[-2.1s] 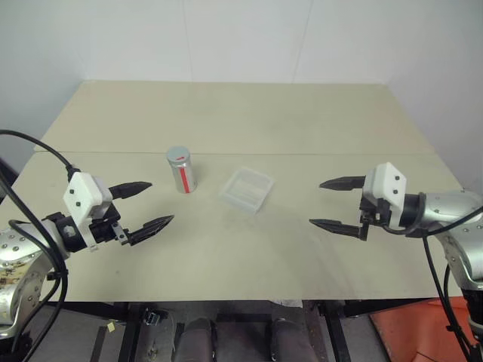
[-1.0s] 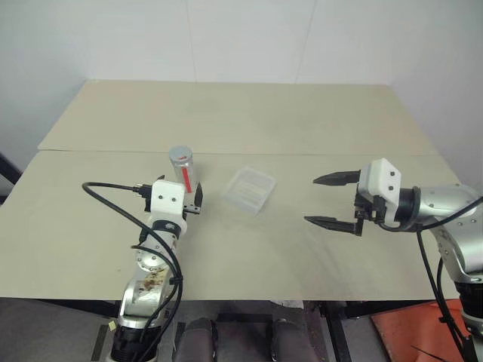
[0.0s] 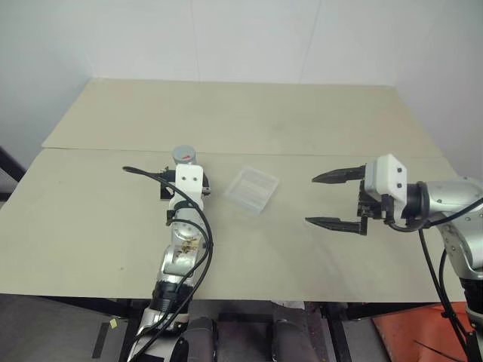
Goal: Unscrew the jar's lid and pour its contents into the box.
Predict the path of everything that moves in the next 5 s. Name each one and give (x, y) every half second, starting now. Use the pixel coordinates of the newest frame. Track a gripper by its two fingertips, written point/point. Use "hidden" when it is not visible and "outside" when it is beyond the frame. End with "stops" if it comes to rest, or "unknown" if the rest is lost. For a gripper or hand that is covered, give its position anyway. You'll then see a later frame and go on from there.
silver jar with red stripe: (183, 173) (183, 173) (192, 170) (180, 162) (181, 171) (210, 183) (227, 186) (229, 191) (231, 200) (231, 210) (225, 193)
grey lid with red arrow: (179, 155) (179, 155) (189, 152) (177, 143) (175, 147) (206, 159) (226, 161) (228, 167) (231, 177) (232, 189) (226, 171)
left gripper: (168, 167)/(204, 172) (168, 167)/(205, 171) (180, 165)/(204, 168) (167, 156)/(189, 160) (174, 163)/(190, 173) (208, 172)/(219, 190) (224, 173)/(235, 194) (226, 177)/(236, 200) (228, 185)/(236, 209) (229, 195)/(235, 221) (223, 180)/(232, 202)
right gripper: (312, 180)/(305, 219) (313, 179)/(306, 218) (315, 178)/(308, 218) (315, 175)/(305, 214) (293, 155)/(281, 193) (255, 135)/(241, 171) (232, 138)/(217, 170) (226, 151)/(215, 181) (222, 161)/(221, 191) (212, 175)/(222, 212) (222, 150)/(219, 186)

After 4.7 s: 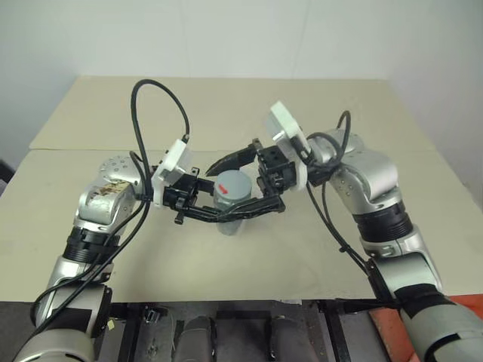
silver jar with red stripe: (231, 208) (222, 183) (218, 170) (219, 168) (218, 169) (221, 185) (230, 211) (229, 213) (218, 185) (223, 172) (223, 173)
grey lid with red arrow: (232, 186) (222, 161) (218, 148) (219, 146) (218, 147) (221, 162) (231, 188) (230, 190) (217, 163) (221, 150) (222, 151)
left gripper: (229, 192)/(235, 219) (219, 172)/(230, 191) (214, 160)/(229, 175) (214, 157)/(230, 172) (214, 159)/(229, 175) (219, 173)/(231, 193) (228, 195)/(237, 222) (227, 197)/(235, 224) (216, 174)/(226, 194) (217, 164)/(232, 179) (218, 164)/(232, 179)
right gripper: (205, 174)/(216, 217) (234, 134)/(221, 165) (237, 121)/(210, 145) (230, 130)/(202, 150) (224, 135)/(200, 155) (218, 149)/(208, 175) (218, 173)/(224, 207) (219, 174)/(228, 213) (242, 137)/(233, 174) (234, 130)/(206, 154) (230, 130)/(202, 154)

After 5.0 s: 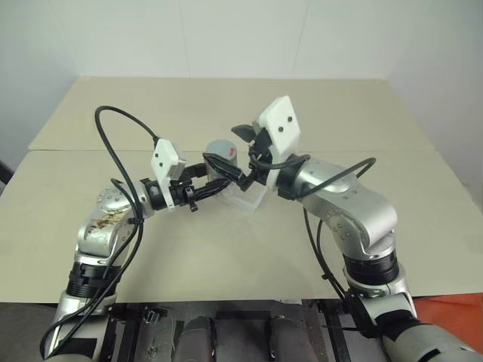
right gripper: (230, 130)/(202, 154) (236, 135)/(209, 160) (242, 139)/(216, 165) (261, 138)/(237, 165) (245, 132)/(220, 161) (231, 128)/(204, 155) (235, 132)/(208, 157) (246, 139)/(220, 164) (260, 133)/(234, 158) (252, 135)/(229, 164) (240, 139)/(219, 168)

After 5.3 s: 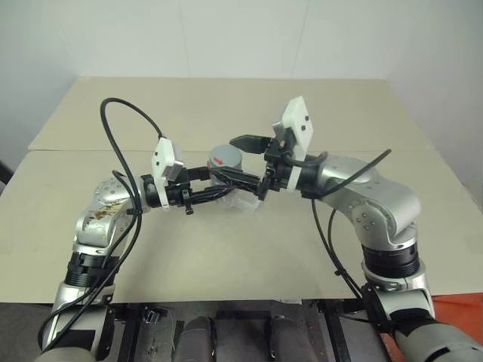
silver jar with red stripe: (226, 180) (226, 180) (223, 184) (223, 204) (223, 228) (205, 173) (197, 150) (209, 143) (232, 135) (240, 137) (223, 116)
grey lid with red arrow: (226, 158) (225, 157) (222, 161) (222, 179) (252, 148) (294, 146) (308, 179) hidden hidden hidden (317, 191)
left gripper: (222, 170)/(234, 187) (222, 170)/(234, 187) (220, 175)/(232, 192) (220, 192)/(229, 213) (221, 217)/(226, 242) (202, 166)/(215, 183) (189, 145)/(208, 157) (202, 141)/(218, 142) (228, 137)/(238, 125) (244, 144)/(250, 136) (223, 122)/(230, 109)
right gripper: (229, 142)/(209, 170) (225, 144)/(209, 166) (222, 149)/(206, 170) (216, 164)/(208, 192) (246, 132)/(239, 162) (296, 140)/(279, 149) (313, 169)/(292, 180) (310, 171)/(291, 187) (302, 167)/(290, 188) (296, 166)/(286, 186) (294, 164)/(283, 184)

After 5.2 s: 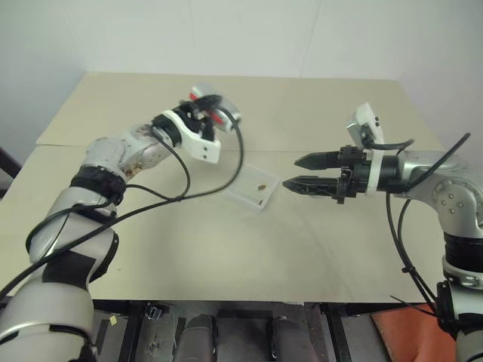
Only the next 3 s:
silver jar with red stripe: (216, 108) (201, 143) (197, 160) (194, 166) (193, 168) stops
left gripper: (215, 113)/(223, 98) (191, 144)/(206, 140) (185, 156)/(207, 162) (178, 168)/(207, 176) (172, 184)/(200, 202) (162, 185)/(179, 218) (159, 181)/(172, 221)
right gripper: (294, 164)/(282, 183) (291, 158)/(278, 178) (293, 157)/(277, 178) (292, 157)/(277, 179) (294, 165)/(279, 187) (301, 172)/(288, 198) (308, 174)/(296, 202)

